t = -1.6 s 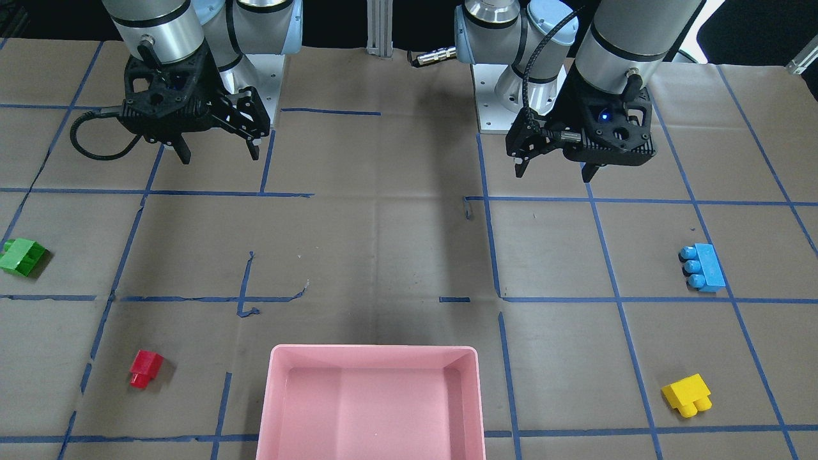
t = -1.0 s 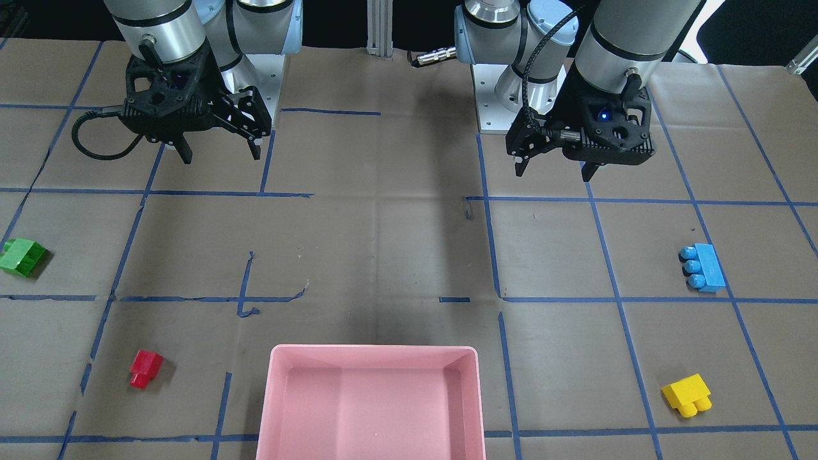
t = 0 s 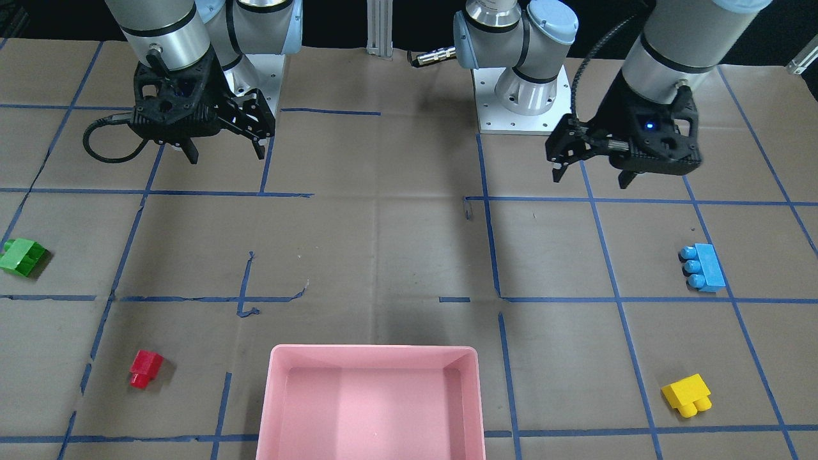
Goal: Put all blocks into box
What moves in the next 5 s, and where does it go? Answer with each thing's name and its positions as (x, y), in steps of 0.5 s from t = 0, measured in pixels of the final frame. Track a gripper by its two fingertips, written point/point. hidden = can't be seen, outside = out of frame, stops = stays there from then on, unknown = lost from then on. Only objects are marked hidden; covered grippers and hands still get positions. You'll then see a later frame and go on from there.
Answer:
robot's left gripper: (621, 186)/(561, 181) (742, 194)/(685, 186) (810, 208)/(758, 198) (791, 221)/(744, 215) (764, 245)/(723, 241) (739, 266)/(700, 263) (725, 283)/(686, 280) (726, 282)/(687, 278) (724, 279)/(685, 276) (715, 277)/(687, 274) (718, 267)/(692, 265)
robot's right gripper: (261, 157)/(201, 161) (261, 159)/(201, 163) (242, 162)/(180, 172) (103, 170)/(36, 186) (6, 191)/outside outside (12, 236)/outside (19, 254)/outside (24, 259)/outside (31, 258)/outside (37, 258)/outside

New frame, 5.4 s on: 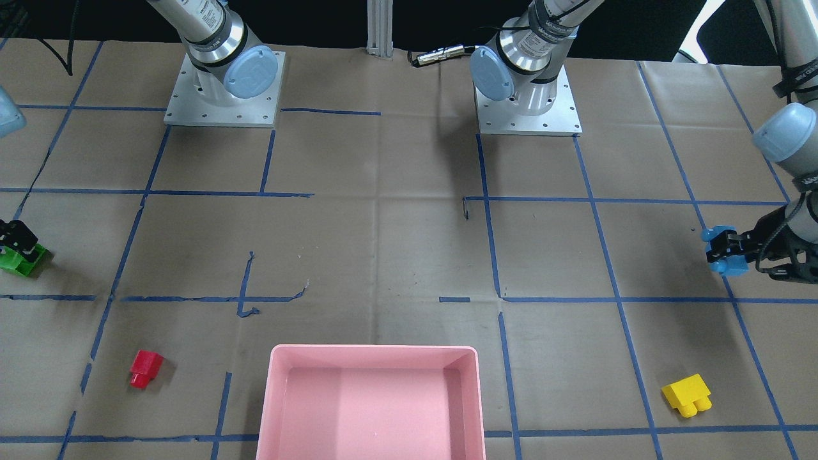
green block: (23, 257) (13, 258) hidden hidden (94, 351) (234, 382) (322, 405) (345, 415) (351, 418) stops
blue block: (725, 250) (760, 260) (724, 295) (597, 348) (481, 396) (451, 419) (435, 432) stops
robot's left gripper: (736, 261)/(709, 258) (774, 273)/(741, 268) (743, 308)/(704, 301) (613, 363)/(571, 359) (498, 414)/(457, 412) (463, 442)/(425, 442) (478, 435)/(420, 437) (585, 404)/(521, 404) (726, 380)/(665, 373) (801, 363)/(740, 340) (796, 374)/(745, 323)
robot's right gripper: (35, 259)/outside (21, 260)/outside outside outside (116, 340)/(71, 365) (265, 375)/(233, 411) (342, 380)/(316, 416) (355, 366)/(320, 416) (320, 365)/(277, 416) (201, 364)/(139, 397) (159, 363)/(98, 364)

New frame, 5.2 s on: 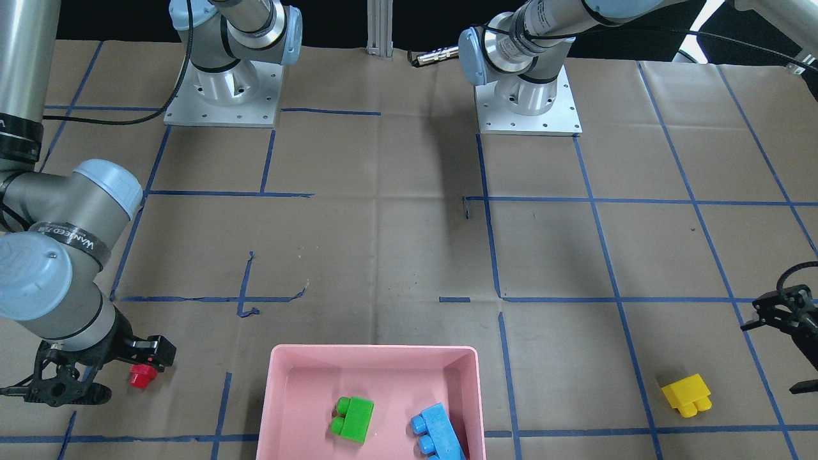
red block: (146, 368) (146, 368) (146, 368) (155, 372) (194, 389) (242, 406) (335, 424) (392, 435) stops
yellow block: (688, 395) (688, 395) (688, 395) (688, 395) (688, 395) (688, 395) (688, 395) (697, 395) (722, 396) (746, 397) (629, 402)
robot's left gripper: (789, 384)/(745, 328) (756, 412)/(719, 355) (707, 415)/(676, 365) (697, 408)/(668, 360) (700, 412)/(671, 365) (704, 415)/(675, 368) (699, 415)/(673, 373) (704, 413)/(684, 382) (756, 425)/(726, 392) (763, 409)/(721, 382) (660, 400)/(617, 388)
robot's right gripper: (161, 365)/(104, 362) (165, 361)/(115, 357) (169, 364)/(123, 360) (158, 357)/(139, 355) (131, 363)/(108, 362) (264, 397)/(242, 401) (382, 432)/(361, 435) (401, 409)/(350, 414) (348, 378)/(291, 381) (255, 271)/(188, 272) (249, 151)/(184, 152)

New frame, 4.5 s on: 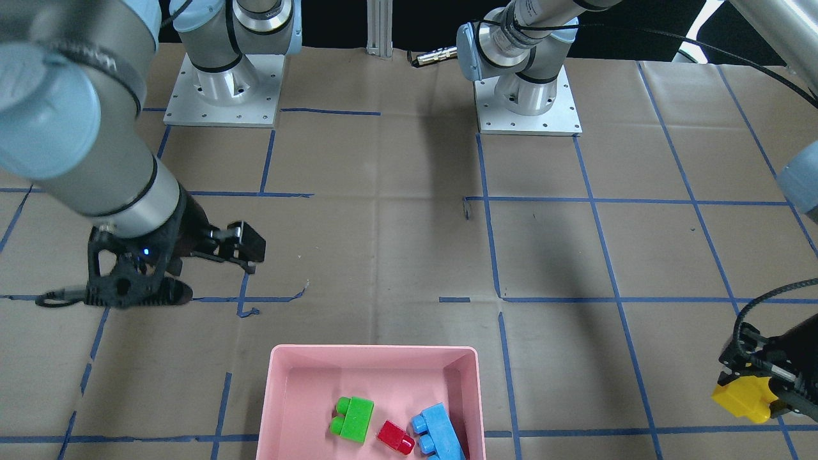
yellow block: (746, 397) (626, 402) (506, 406) (455, 404) (413, 401) (379, 391) (372, 388) stops
robot's left gripper: (762, 409)/(719, 382) (657, 400)/(613, 388) (525, 399)/(483, 399) (459, 406)/(420, 408) (450, 402)/(409, 404) (469, 395)/(406, 397) (554, 319)/(486, 315) (588, 212)/(524, 203) (587, 178)/(526, 171) stops
robot's right gripper: (254, 267)/(187, 269) (249, 150)/(184, 151) (245, 133)/(182, 132) (229, 133)/(164, 128) (230, 135)/(165, 128) stops

